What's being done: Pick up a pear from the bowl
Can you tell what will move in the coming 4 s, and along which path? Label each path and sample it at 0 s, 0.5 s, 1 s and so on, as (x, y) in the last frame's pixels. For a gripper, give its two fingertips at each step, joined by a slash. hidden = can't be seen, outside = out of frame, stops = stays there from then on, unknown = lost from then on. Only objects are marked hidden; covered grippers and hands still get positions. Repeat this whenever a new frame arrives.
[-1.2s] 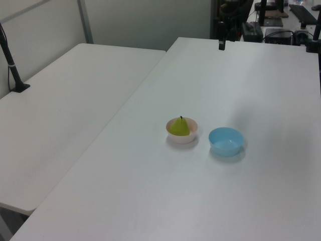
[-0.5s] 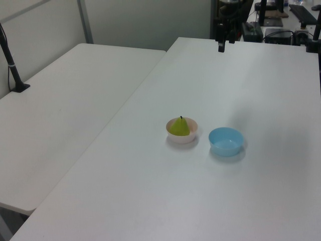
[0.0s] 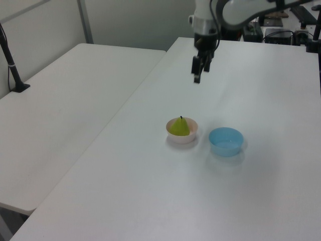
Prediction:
green pear: (180, 127) (180, 127) (180, 127) (180, 127) (179, 126) (177, 125) (183, 89) (200, 75) (200, 94)
gripper: (206, 72)/(197, 83) (190, 102)/(182, 115) (186, 115)/(178, 128) (186, 119)/(181, 130) (186, 122)/(182, 132) (184, 119)/(180, 129) (190, 84)/(185, 92) (208, 73)/(202, 80) (207, 91)/(202, 98)

